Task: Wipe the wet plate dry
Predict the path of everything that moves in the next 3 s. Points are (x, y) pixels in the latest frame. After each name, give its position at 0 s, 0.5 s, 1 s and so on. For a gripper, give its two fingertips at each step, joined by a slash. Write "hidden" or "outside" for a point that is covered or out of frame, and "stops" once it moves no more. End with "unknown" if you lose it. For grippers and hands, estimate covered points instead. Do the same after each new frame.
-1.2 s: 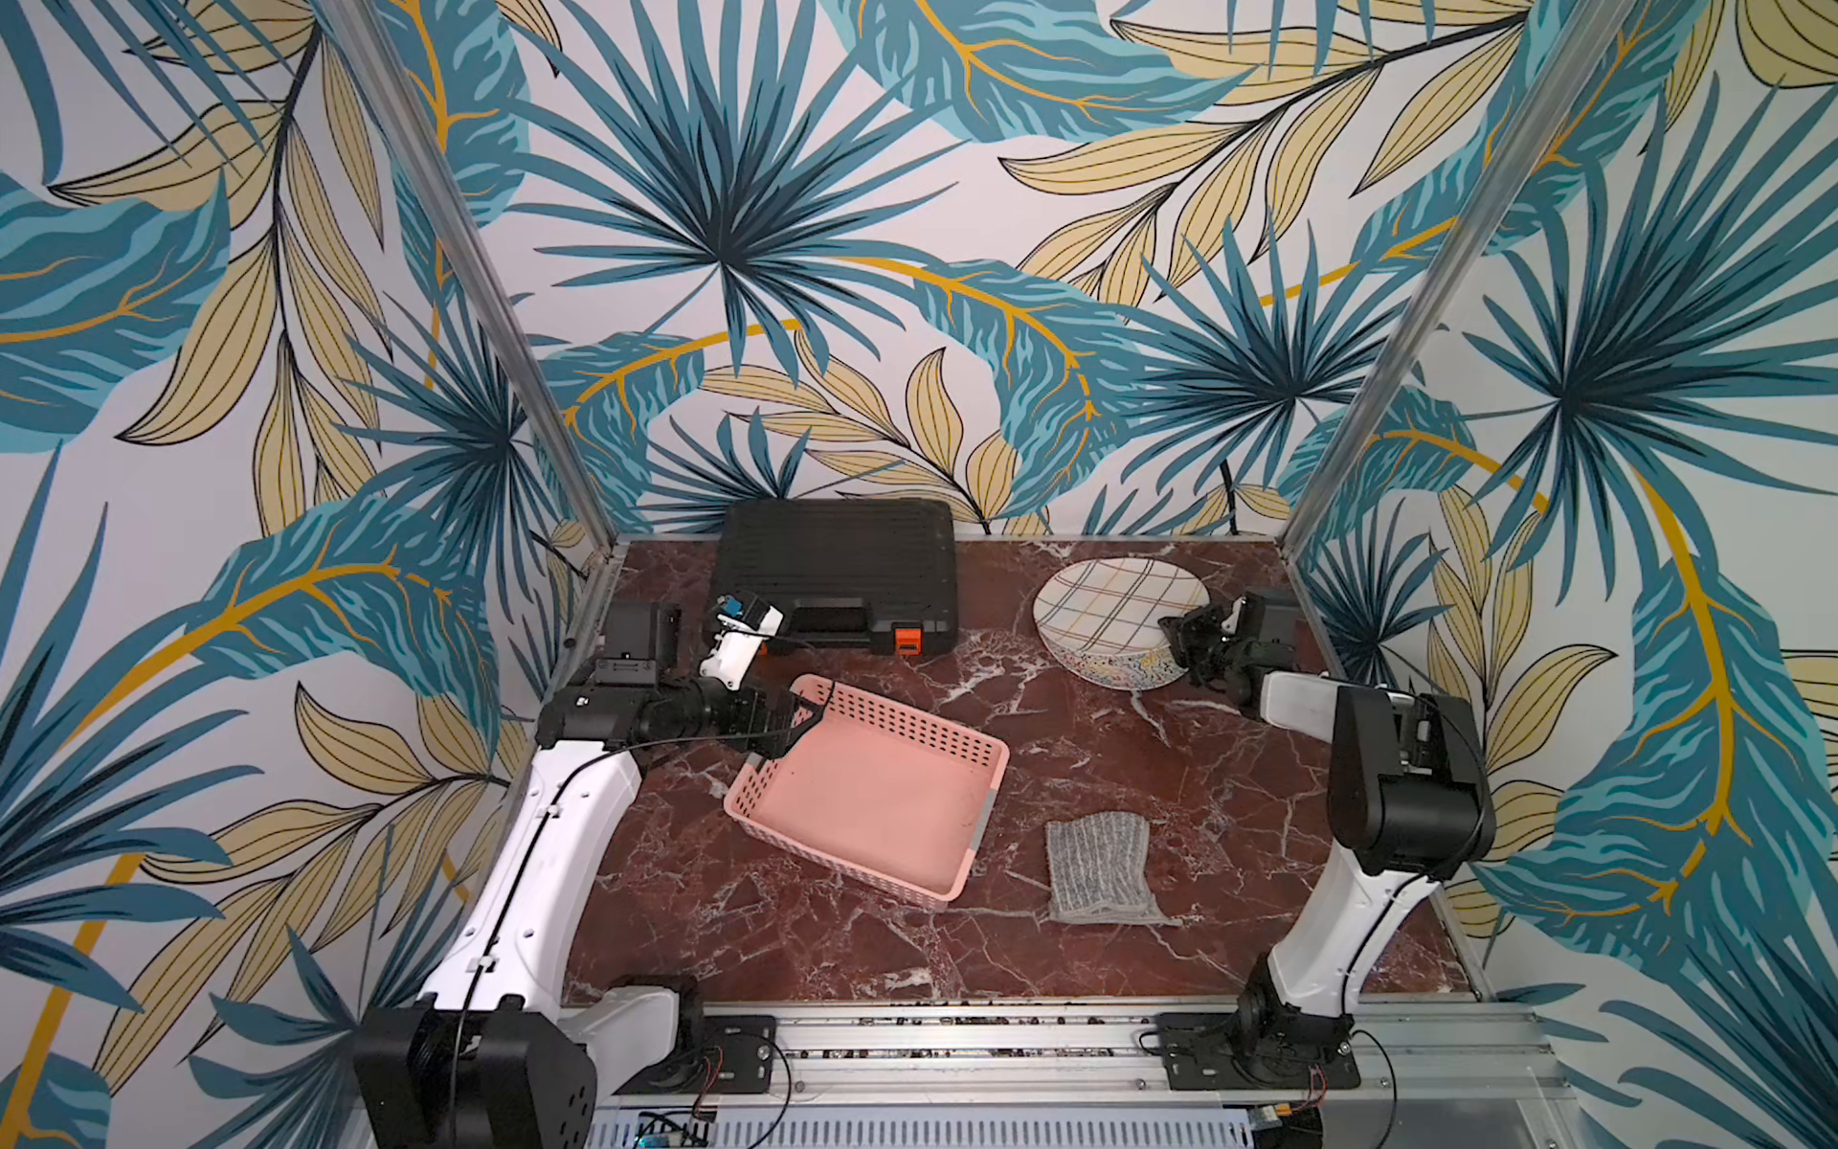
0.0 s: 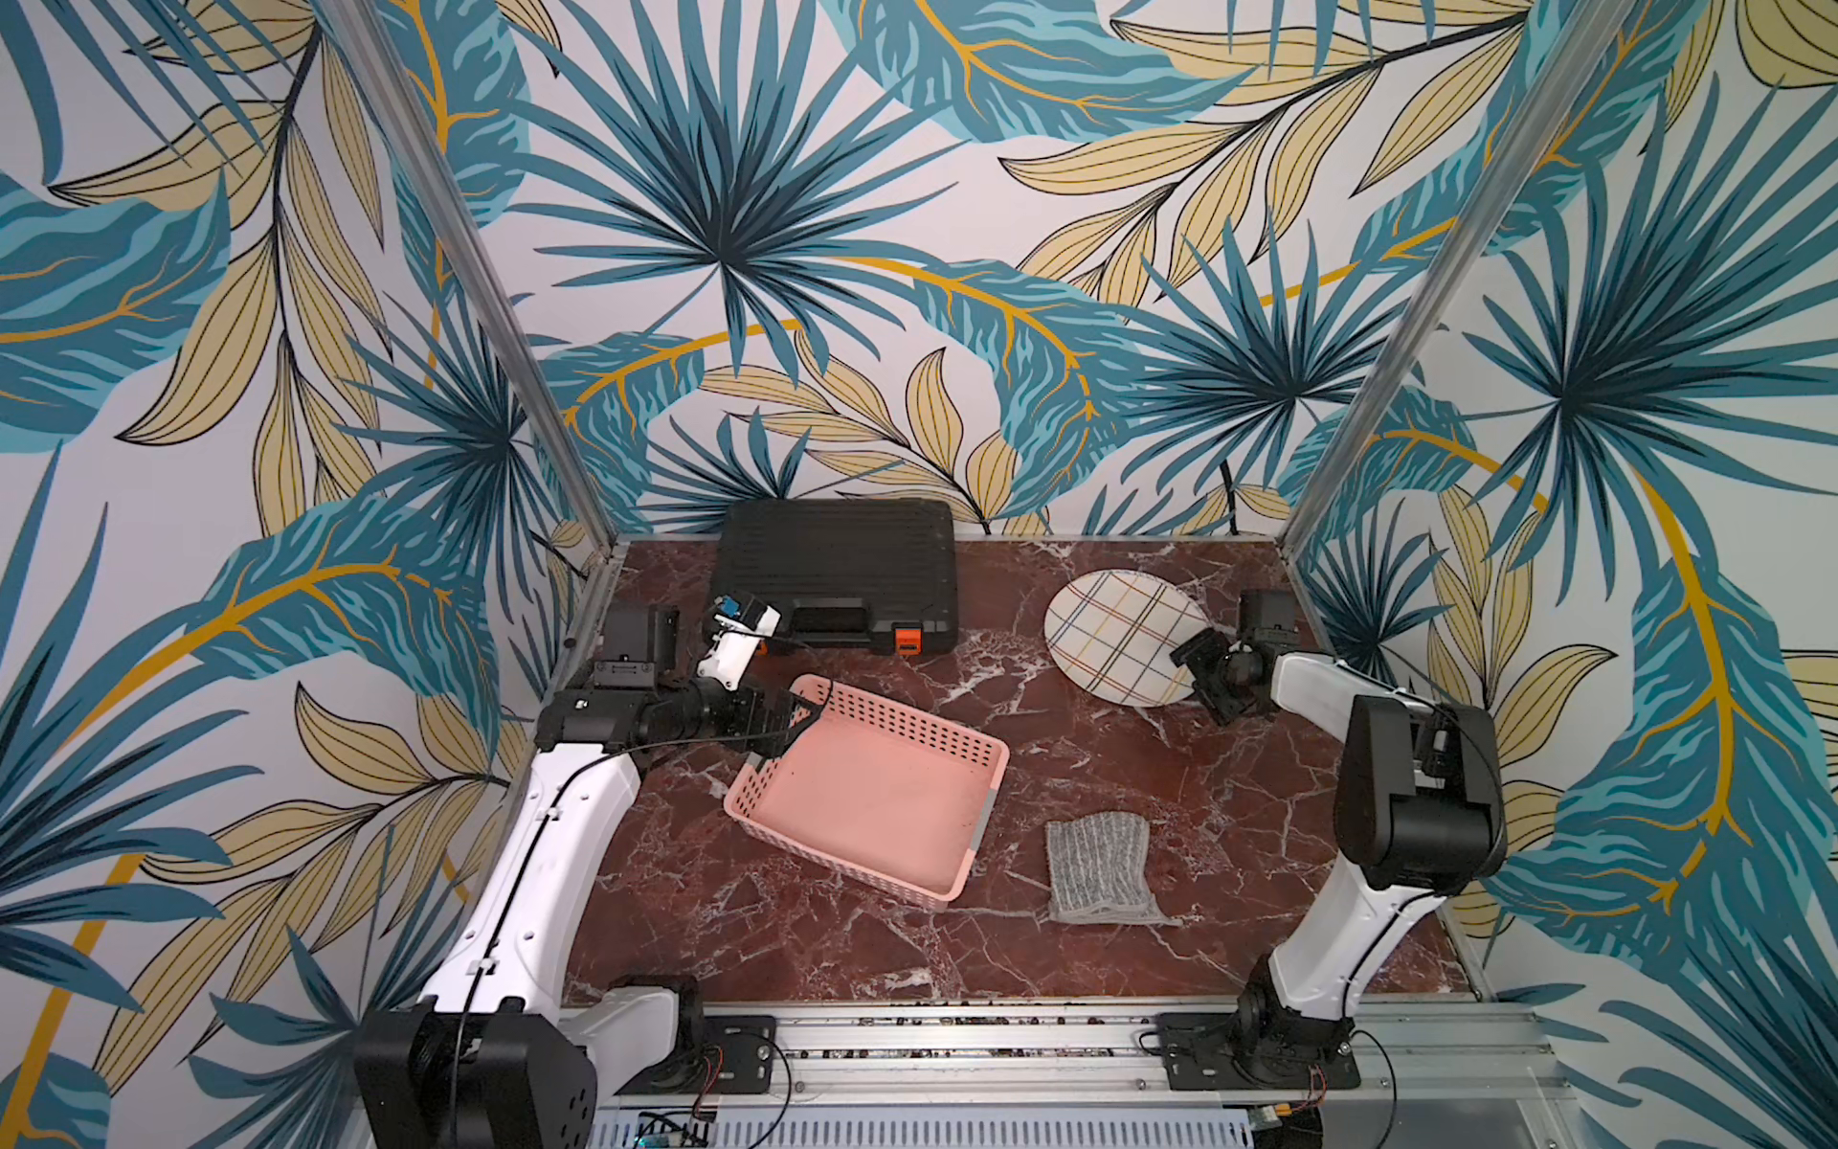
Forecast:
pink plastic basket: (867, 790) (867, 790) (876, 792) (916, 800) (948, 807) stops
robot's left gripper: (760, 689)/(817, 712) (727, 688)/(758, 699) (718, 765)/(721, 766) (796, 803)/(800, 808) (757, 688)/(818, 726) (733, 706)/(798, 724) (716, 688)/(784, 699)
robot's right gripper: (1175, 657)/(1202, 696) (1194, 629)/(1225, 668) (1160, 689)/(1198, 723) (1163, 672)/(1204, 702) (1190, 677)/(1252, 709) (1197, 682)/(1269, 701) (1169, 691)/(1238, 700)

